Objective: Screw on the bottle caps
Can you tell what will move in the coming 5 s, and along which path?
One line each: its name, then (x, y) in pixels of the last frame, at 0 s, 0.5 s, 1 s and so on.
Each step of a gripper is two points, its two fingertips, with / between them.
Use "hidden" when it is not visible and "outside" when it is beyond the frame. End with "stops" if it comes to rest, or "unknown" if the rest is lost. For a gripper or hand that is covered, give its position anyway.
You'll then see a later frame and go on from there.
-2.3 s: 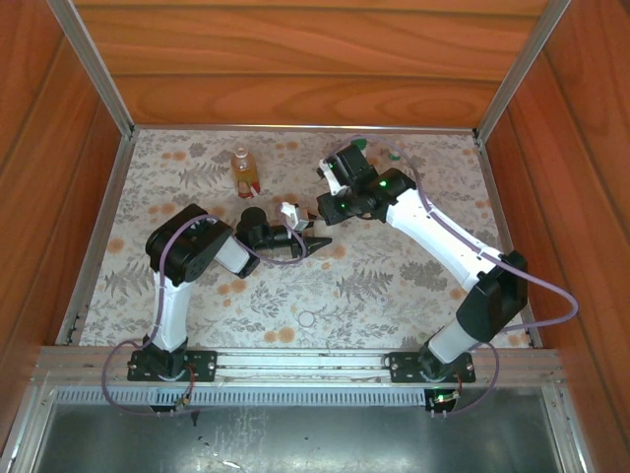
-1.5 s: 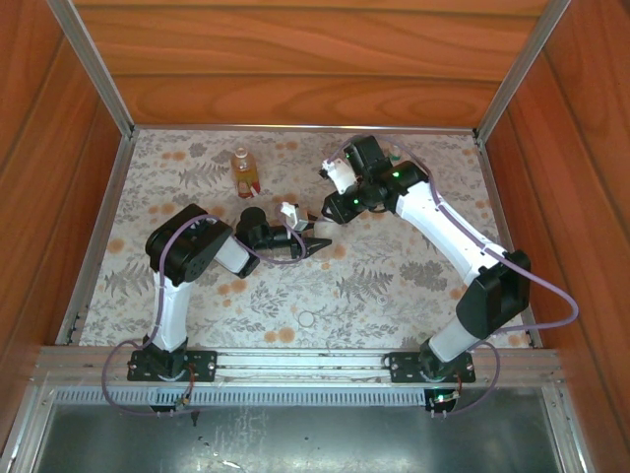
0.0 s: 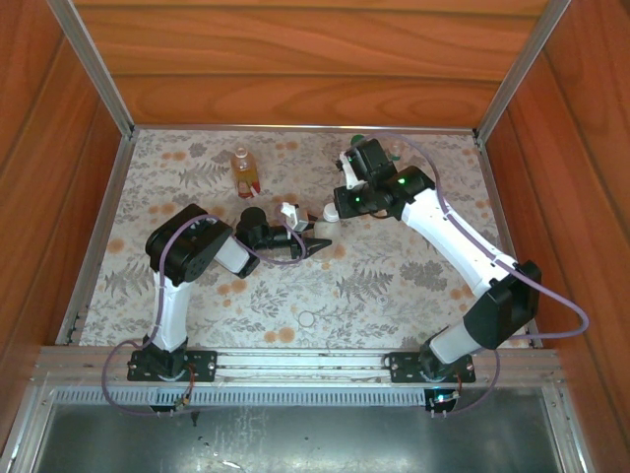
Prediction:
clear plastic bottle: (325, 234) (325, 236) (325, 236) (324, 236) (324, 236) (324, 236) (322, 236) (322, 236) (322, 236) (300, 229) (277, 223)
white bottle cap: (332, 211) (332, 214) (331, 213) (330, 214) (329, 216) (328, 218) hidden (315, 223) hidden hidden (298, 252)
robot's left gripper: (329, 224)/(332, 243) (329, 225)/(332, 243) (329, 226)/(331, 244) (329, 226)/(331, 244) (328, 226)/(331, 244) (326, 227)/(329, 245) (326, 227)/(328, 245) (326, 227)/(328, 245) (325, 227)/(328, 245) (319, 215)/(324, 234) (273, 217)/(284, 231)
robot's right gripper: (336, 206)/(342, 205) (336, 205)/(337, 205) (338, 200)/(348, 198) (321, 209)/(341, 203) (322, 213)/(336, 208) (320, 218)/(331, 210) (316, 226)/(329, 211) (324, 211)/(340, 201) (331, 212)/(349, 204) (348, 220)/(368, 214) (322, 233)/(342, 224)

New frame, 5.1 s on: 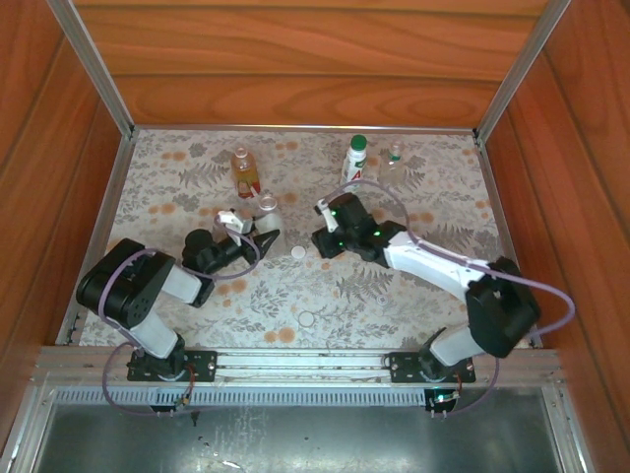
clear plastic bottle: (271, 222) (259, 225) (259, 225) (259, 225) (273, 224) (306, 227) (320, 227) stops
white bottle cap: (298, 252) hidden hidden hidden hidden hidden hidden (328, 208) (328, 208) hidden hidden
robot's left gripper: (267, 218)/(279, 231) (255, 221)/(268, 233) (254, 221)/(268, 232) (255, 221)/(268, 233) (270, 219)/(282, 233) (307, 219)/(315, 235) (323, 217)/(329, 235) stops
robot's right gripper: (313, 240)/(332, 230) (291, 253)/(307, 241) (291, 257)/(303, 247) (293, 258)/(303, 249) (303, 253)/(314, 246) (343, 239)/(356, 234) (341, 219)/(355, 214) (324, 205)/(338, 200) stops

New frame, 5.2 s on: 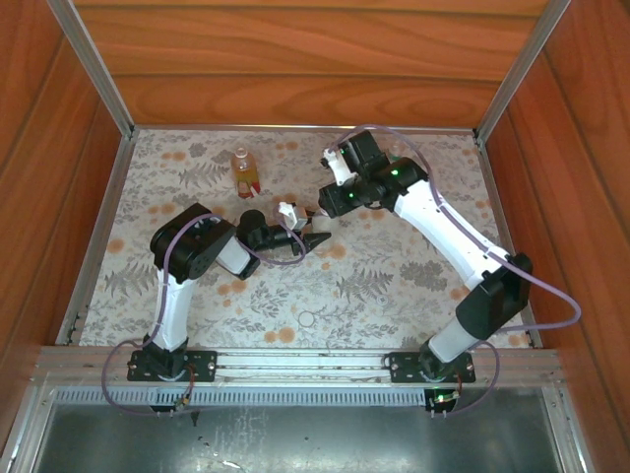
robot's right gripper: (321, 204)/(341, 195) (330, 202)/(344, 196) (331, 199)/(340, 196) (332, 201)/(335, 200) (334, 217)/(342, 215) (326, 204)/(338, 202) (328, 208)/(338, 205) (326, 206)/(336, 203) (325, 203)/(339, 199) (319, 201)/(339, 196) (319, 207)/(332, 203)

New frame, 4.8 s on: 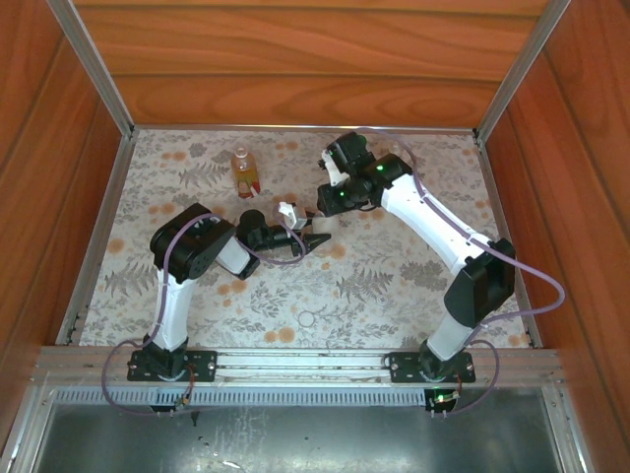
clear plastic bottle: (323, 228) (322, 229) (322, 229) (322, 229) (322, 229) (322, 229) (322, 229) (322, 229) (316, 236) (311, 242) (310, 242)
white bottle cap: hidden hidden hidden (326, 208) (326, 207) (326, 207) (326, 207) (326, 207) (324, 219) (321, 230) (320, 231)
robot's left gripper: (326, 220)/(331, 237) (326, 220)/(331, 238) (326, 221)/(330, 239) (326, 221)/(330, 238) (326, 221)/(330, 238) (326, 221)/(330, 238) (326, 221)/(330, 238) (326, 221)/(330, 238) (319, 226)/(324, 244) (317, 230)/(322, 250) (317, 230)/(322, 251)
robot's right gripper: (320, 207)/(334, 203) (318, 210)/(330, 204) (317, 216)/(331, 205) (319, 208)/(339, 195) (329, 200)/(339, 196) (327, 201)/(335, 198) (325, 200)/(329, 199) (332, 212)/(336, 210) (334, 217)/(348, 201) (324, 248)/(324, 224) (321, 243)/(320, 223)

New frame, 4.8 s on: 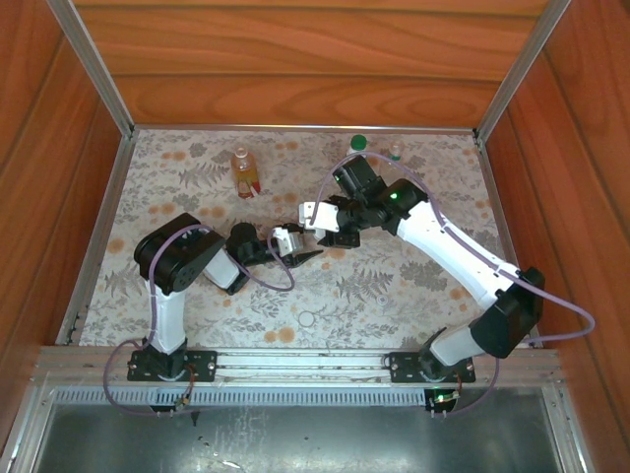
white bottle cap: (320, 231) hidden hidden hidden (321, 244) stops
robot's left gripper: (317, 230)/(322, 250) (316, 229)/(322, 249) (312, 224)/(320, 242) (311, 227)/(319, 246) (305, 234)/(311, 253) (305, 238)/(310, 257) (305, 239)/(310, 258) (305, 239)/(310, 258) (302, 233)/(308, 252) stops
robot's right gripper: (320, 244)/(319, 222) (321, 239)/(321, 225) (317, 225)/(329, 219) (317, 231)/(347, 213) (334, 255)/(334, 226) (326, 255)/(322, 233) (325, 261)/(321, 238) (324, 256)/(322, 239) (316, 244)/(325, 234) (312, 242)/(331, 234) (328, 255)/(329, 227)

